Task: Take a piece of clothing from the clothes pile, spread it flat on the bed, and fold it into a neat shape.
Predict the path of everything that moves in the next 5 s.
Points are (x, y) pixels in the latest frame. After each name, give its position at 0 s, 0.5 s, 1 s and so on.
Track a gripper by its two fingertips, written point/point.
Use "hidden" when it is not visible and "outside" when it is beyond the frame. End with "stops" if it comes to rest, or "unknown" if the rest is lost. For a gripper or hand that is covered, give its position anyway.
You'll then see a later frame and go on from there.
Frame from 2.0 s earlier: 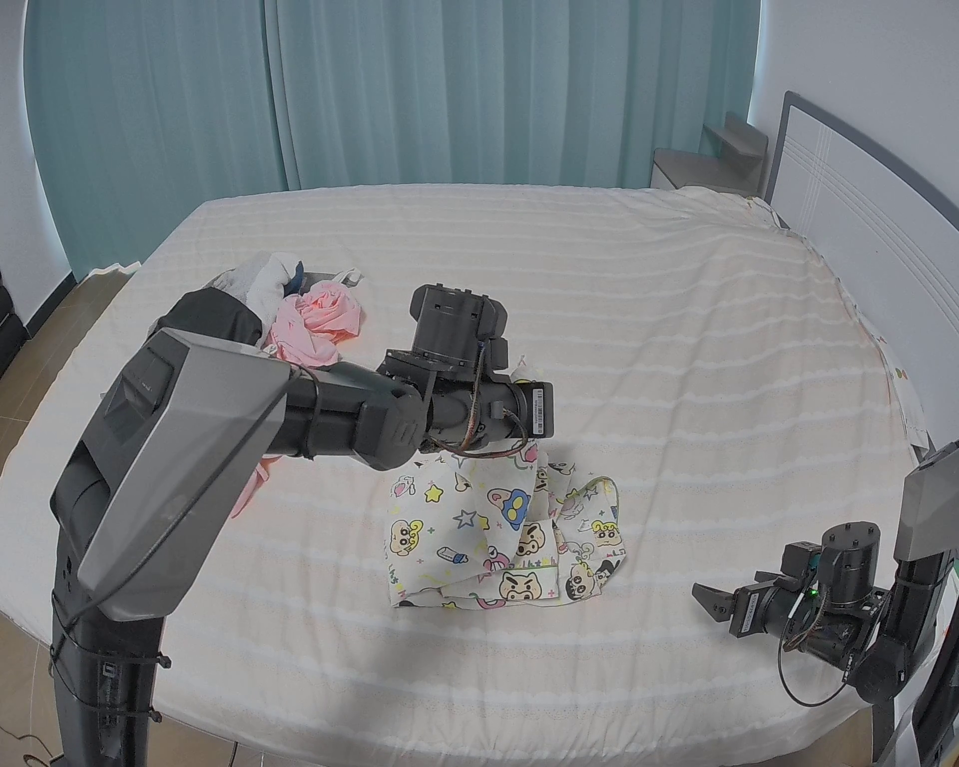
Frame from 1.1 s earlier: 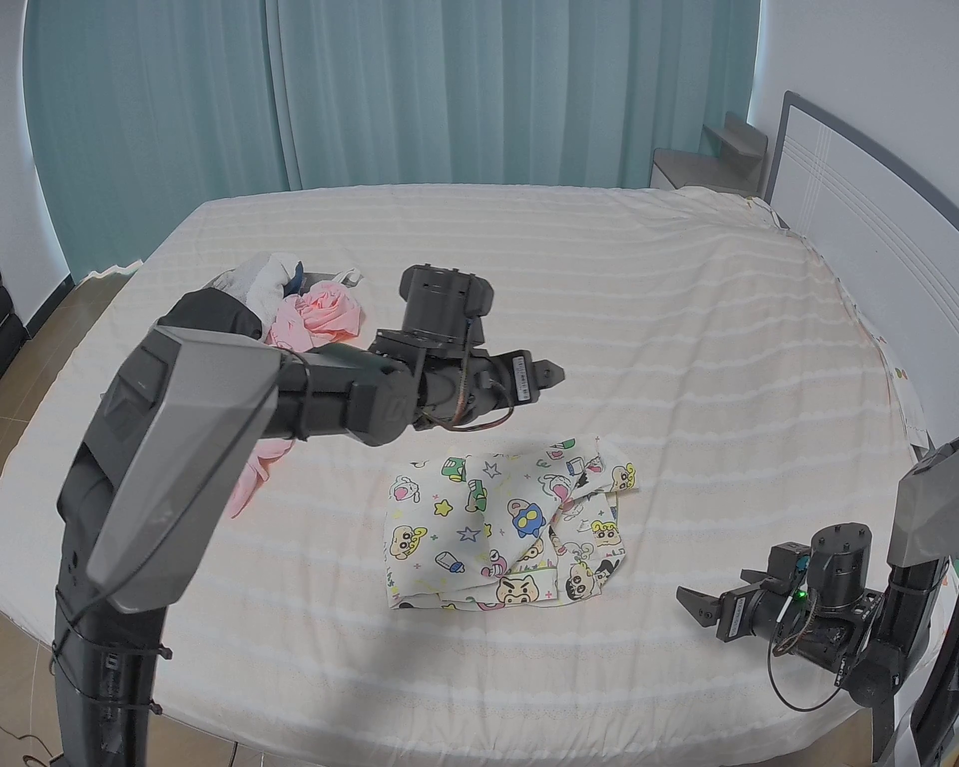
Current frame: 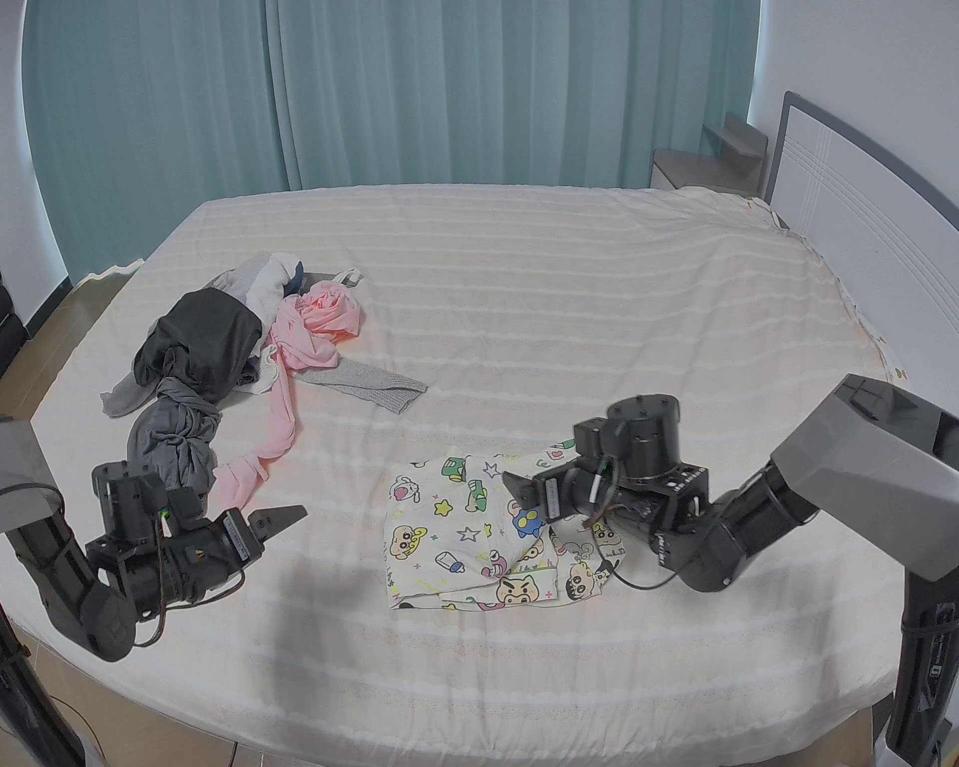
white cartoon-print garment: (508, 527) (508, 527) (508, 527) (508, 527) (508, 527) (511, 526) (515, 529) (520, 534) stops
robot's left gripper: (258, 542)/(298, 509) (233, 594)/(261, 556) (235, 604)/(263, 566) stops
robot's right gripper: (507, 465)/(578, 442) (429, 500)/(496, 467) (444, 507)/(509, 475) (460, 503)/(523, 473) (496, 481)/(499, 480) (545, 477)/(548, 476) (609, 502)/(612, 501) (613, 547)/(617, 546) (600, 575)/(623, 569) (612, 562)/(684, 548) (587, 565)/(657, 546)

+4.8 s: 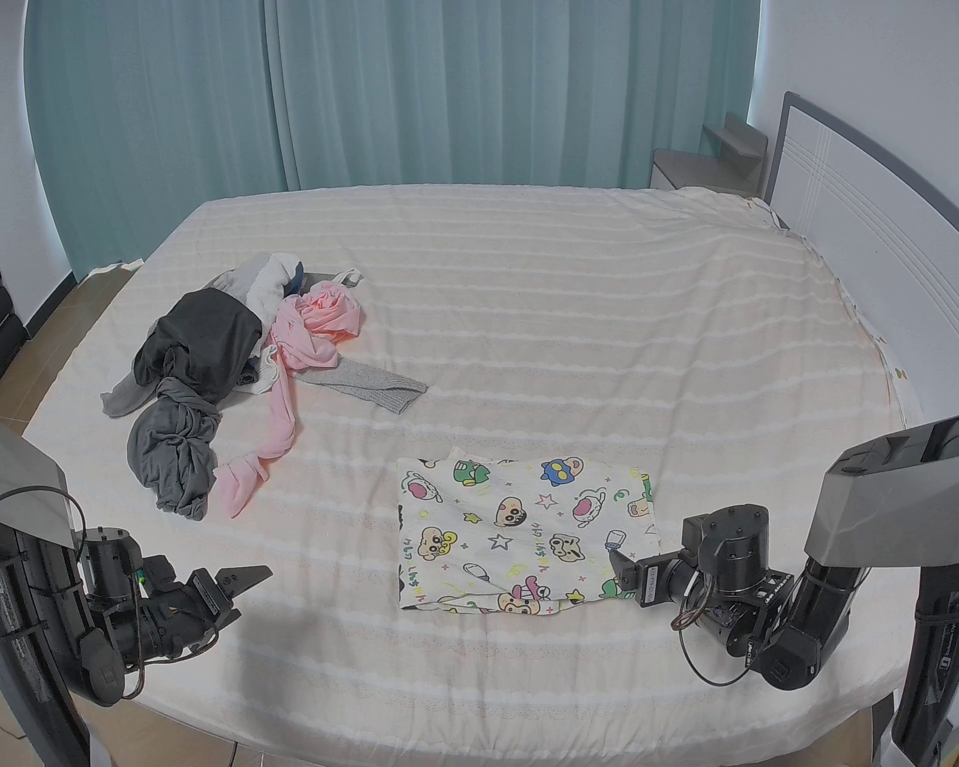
white cartoon-print garment: (527, 533) (527, 533) (527, 533) (527, 533) (527, 533) (527, 533) (517, 545) (497, 558) (444, 578) (364, 591) (285, 590)
robot's left gripper: (235, 610)/(264, 571) (255, 618)/(287, 583) (325, 602)/(373, 589) (378, 580)/(431, 573) (403, 573)/(459, 570) (427, 579)/(437, 578) (413, 607)/(417, 607) (382, 609)/(385, 609) (316, 612)/(319, 612) (240, 606)/(243, 606) (166, 575)/(168, 575)
robot's right gripper: (614, 542)/(686, 529) (539, 617)/(609, 582) (584, 615)/(657, 573) (674, 547)/(742, 521) (694, 522)/(757, 510) stops

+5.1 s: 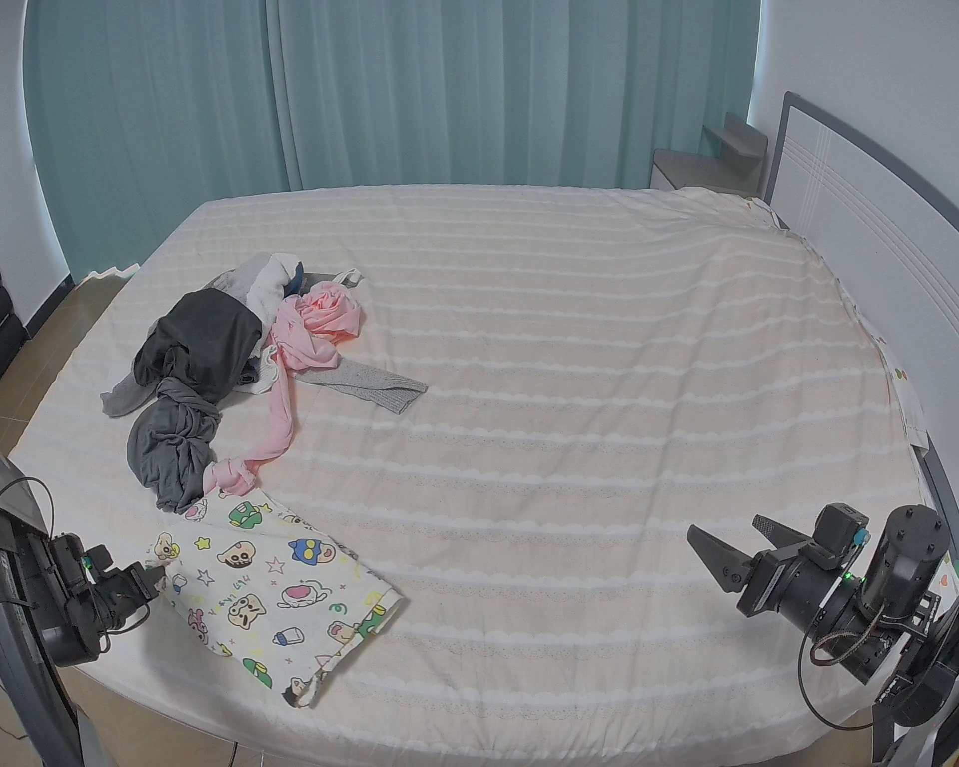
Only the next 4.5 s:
white cartoon-print garment: (270, 590) (233, 585) (207, 585) (196, 588) stops
robot's left gripper: (158, 570)/(159, 569) (129, 567)/(130, 566) (111, 575)/(112, 573) (102, 586)/(103, 584) (97, 601)/(108, 583) (81, 600)/(99, 573) (39, 493)/(43, 463) (84, 470)/(61, 464) (165, 703)/outside outside
robot's right gripper: (697, 520)/(759, 514) (698, 520)/(759, 514) (699, 519)/(760, 513) (704, 514)/(764, 510) (704, 514)/(765, 509) (713, 505)/(773, 499) (768, 468)/(826, 459) (845, 549)/(897, 530) (916, 602)/(958, 586) (913, 630)/(958, 600)

